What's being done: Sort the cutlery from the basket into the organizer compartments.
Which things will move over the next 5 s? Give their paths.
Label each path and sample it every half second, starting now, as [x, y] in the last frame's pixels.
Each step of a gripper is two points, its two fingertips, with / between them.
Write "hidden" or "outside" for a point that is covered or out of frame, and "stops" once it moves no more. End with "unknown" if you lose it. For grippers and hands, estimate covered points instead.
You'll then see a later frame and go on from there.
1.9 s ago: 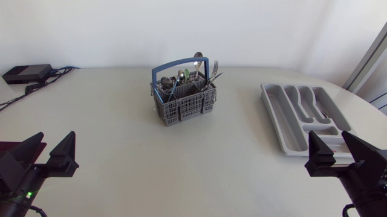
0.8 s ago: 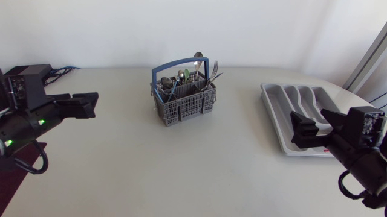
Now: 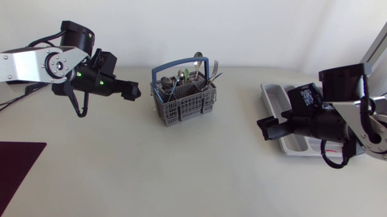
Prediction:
gray cutlery basket with blue handle: [184, 98] [184, 98] [184, 98] [183, 101] [179, 114] [175, 126] [174, 131] [175, 130] [179, 125] [182, 122] [181, 122]
light blue plastic utensil: [161, 100] [161, 100] [161, 100] [160, 104] [153, 122] [147, 141] [144, 148] [144, 144] [146, 135] [147, 128] [149, 130]
metal table knife: [207, 87] [207, 87] [207, 87] [206, 90] [205, 105] [203, 121] [202, 127] stops
metal fork: [210, 80] [210, 80] [210, 80] [210, 83] [208, 96] [207, 108] [206, 113] [209, 113] [215, 115] stops
robot's left gripper: [120, 95]/[142, 99] [144, 80]/[161, 85] [153, 79]/[161, 81] [156, 82]/[159, 84] [140, 107]/[143, 109] [117, 111]/[131, 120] [112, 130]/[117, 133] [133, 131]/[133, 131] [149, 120]/[149, 120] [154, 113]/[154, 113] [147, 123]/[148, 123]
robot's right gripper: [256, 124]/[282, 116] [245, 129]/[267, 120] [238, 125]/[260, 116] [238, 125]/[259, 115] [245, 125]/[269, 115] [239, 135]/[262, 123] [220, 130]/[234, 122] [214, 123]/[218, 121] [217, 125]/[221, 123] stops

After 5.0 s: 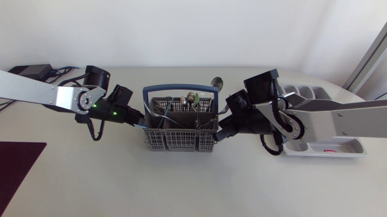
light blue plastic utensil: [149, 130] [148, 131] [148, 131] [148, 131] [148, 131] [149, 131] [147, 126] [143, 118] [138, 110] [145, 108] [152, 106]
robot's left gripper: [147, 123]/[148, 123] [138, 120]/[139, 121] [114, 110]/[120, 116] [125, 132]/[131, 143] [136, 131]/[142, 142] [141, 132]/[145, 139] [145, 131]/[146, 133] [145, 129]/[145, 129] [127, 106]/[127, 106] [113, 80]/[113, 81] [133, 91]/[133, 91]
robot's right gripper: [219, 125]/[223, 123] [221, 121]/[225, 119] [227, 132]/[241, 122] [223, 141]/[242, 125] [222, 141]/[241, 126] [220, 143]/[238, 127] [219, 144]/[237, 128] [219, 144]/[237, 128] [217, 149]/[234, 132] [208, 138]/[227, 118] [183, 133]/[202, 110]

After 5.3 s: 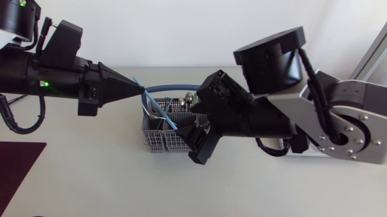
light blue plastic utensil: [156, 105] [159, 106] [162, 108] [164, 108] [186, 109] [236, 101] [286, 95] [291, 115] [287, 120] [284, 124] [281, 128]
robot's left gripper: [145, 96]/[145, 96] [152, 100]/[152, 100] [153, 100]/[153, 100] [150, 92]/[151, 94] [119, 38]/[126, 39] [109, 70]/[120, 79] [125, 101]/[137, 117] [160, 104]/[171, 124] [176, 111]/[186, 130] [188, 117]/[198, 136] [196, 122]/[203, 138]
robot's right gripper: [173, 134]/[190, 111] [164, 132]/[175, 115] [167, 126]/[171, 121] [170, 122]/[170, 122] [183, 130]/[183, 130] [245, 102]/[245, 102] [286, 105]/[287, 105] [290, 126]/[290, 126] [284, 125]/[285, 125] [277, 127]/[292, 127] [273, 127]/[292, 125]

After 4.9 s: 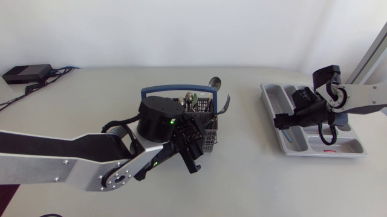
metal table knife: hidden hidden hidden hidden [192, 96] [190, 79] [195, 78] [201, 83] [201, 83] [202, 88] [226, 100]
robot's left gripper: [194, 123]/[202, 141] [201, 123]/[206, 133] [203, 125]/[204, 126] [200, 115]/[200, 115] [194, 93]/[194, 93] [196, 76]/[196, 76] [204, 83]/[204, 83] [211, 86]/[211, 86] [208, 84]/[208, 85] [206, 79]/[211, 80] [180, 42]/[196, 40]
robot's right gripper: [274, 127]/[293, 125] [270, 128]/[289, 124] [265, 129]/[284, 125] [256, 124]/[275, 118] [245, 116]/[265, 106] [233, 117]/[250, 102] [210, 118]/[225, 103] [195, 111]/[211, 96] [194, 107]/[200, 101] [196, 108]/[196, 108] [219, 124]/[220, 123]

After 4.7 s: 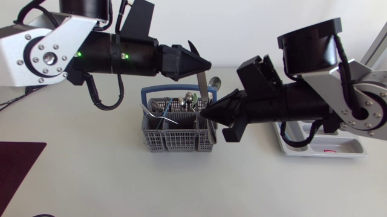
metal table knife: [204, 92] [241, 106] [304, 91] [339, 87] [341, 97] [337, 105] [334, 110] hidden hidden hidden hidden
robot's left gripper: [200, 69]/[212, 72] [164, 23]/[181, 16] [165, 31]/[187, 36] [167, 80]/[187, 97] [170, 89]/[188, 108] [169, 95]/[187, 115] [168, 93]/[186, 113] [164, 100]/[182, 121] [164, 105]/[182, 126] stops
robot's right gripper: [200, 114]/[201, 113] [235, 128]/[236, 127] [298, 106]/[299, 106] [338, 95]/[339, 95] [336, 106]/[337, 106] [330, 109]/[331, 110] [325, 111]/[333, 111] [302, 101]/[318, 100] [250, 110]/[265, 107] [225, 107]/[241, 103] [222, 109]/[232, 106]

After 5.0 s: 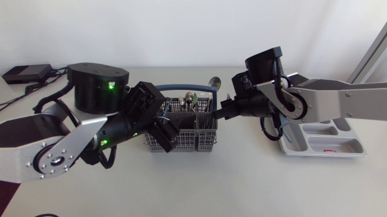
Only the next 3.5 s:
metal fork: [216, 116] [216, 116] [216, 107] [215, 98] [218, 94] [220, 95] [216, 104] [212, 112]
robot's left gripper: [166, 104]/[184, 124] [167, 105]/[185, 125] [167, 106]/[185, 126] [174, 112]/[189, 134] [190, 100]/[204, 123] [201, 110]/[210, 132] [203, 134]/[204, 156] [200, 144]/[197, 161]
robot's right gripper: [222, 109]/[232, 106] [222, 107]/[224, 106] [217, 104]/[217, 104] [217, 82]/[217, 82] [223, 73]/[223, 73] [226, 74]/[226, 74] [218, 79]/[218, 79] [215, 82]/[215, 82]

